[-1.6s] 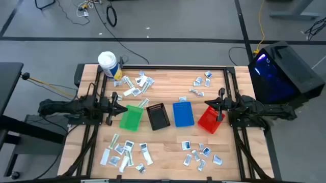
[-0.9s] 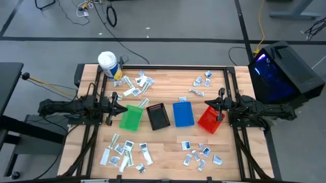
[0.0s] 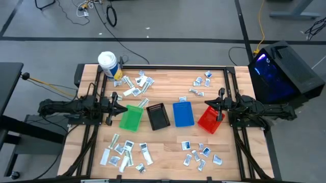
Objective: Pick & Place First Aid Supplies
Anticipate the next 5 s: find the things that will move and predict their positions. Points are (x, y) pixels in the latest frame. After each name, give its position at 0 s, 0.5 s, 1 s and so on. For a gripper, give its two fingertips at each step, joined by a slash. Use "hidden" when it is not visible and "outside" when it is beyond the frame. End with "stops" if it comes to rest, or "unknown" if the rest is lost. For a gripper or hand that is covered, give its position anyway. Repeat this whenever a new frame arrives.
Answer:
robot's right gripper: (205, 102)/(205, 102) (205, 102)/(205, 102) (205, 102)/(205, 102) (205, 102)/(205, 102) (205, 102)/(205, 102) (205, 102)/(205, 102) (205, 102)/(205, 102) (205, 102)/(205, 102) (205, 102)/(205, 102) (208, 99)/(208, 99) (225, 89)/(225, 89)

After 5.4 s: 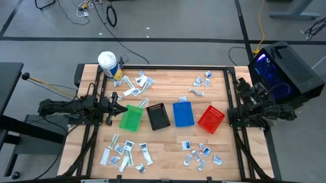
robot's right gripper: (243, 80)/(242, 80) (261, 66)/(260, 66) (269, 50)/(269, 50) (265, 40)/(265, 40) (232, 48)/(232, 47) (214, 51)/(214, 51) (204, 52)/(204, 52) (195, 52)/(195, 52) (194, 49)/(194, 49) (199, 48)/(199, 47) (198, 49)/(199, 47)

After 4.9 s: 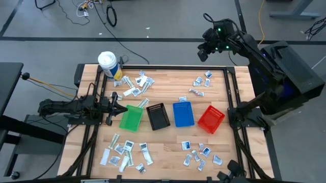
robot's right gripper: (198, 48)/(199, 47) (199, 58)/(201, 56) (197, 76)/(199, 70) (195, 85)/(197, 78) (194, 90)/(196, 83) (192, 91)/(193, 84) (189, 91)/(190, 84) (190, 94)/(190, 87) (191, 95)/(191, 88) (192, 92)/(192, 88) (192, 90)/(192, 89)

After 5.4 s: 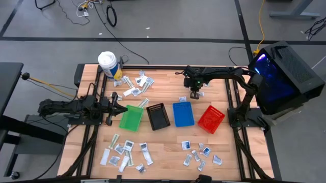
crumpled white sachet: (193, 91) hidden hidden (205, 94) (207, 101) (212, 113) (211, 120) (210, 123) stops
robot's right gripper: (192, 90)/(192, 90) (193, 89)/(193, 89) (197, 86)/(197, 86) (202, 90)/(202, 90) (205, 101)/(205, 101) (212, 115)/(212, 115) (214, 118)/(214, 117) (207, 111)/(206, 108) (202, 99)/(202, 94) (202, 96)/(203, 88) (199, 95)/(199, 87)

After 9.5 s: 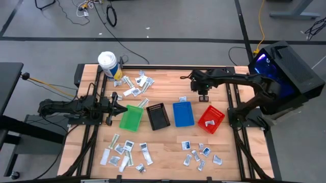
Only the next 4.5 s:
small white sachet: hidden hidden (207, 106) (208, 113) (209, 118) (208, 121) (206, 126) stops
robot's right gripper: (199, 92)/(199, 89) (203, 96)/(203, 92) (206, 108)/(205, 105) (210, 117)/(208, 114) (212, 119)/(211, 116) (214, 119)/(212, 114) (213, 116)/(212, 109) (207, 100)/(208, 93) (203, 92)/(204, 86) (198, 91)/(196, 84)

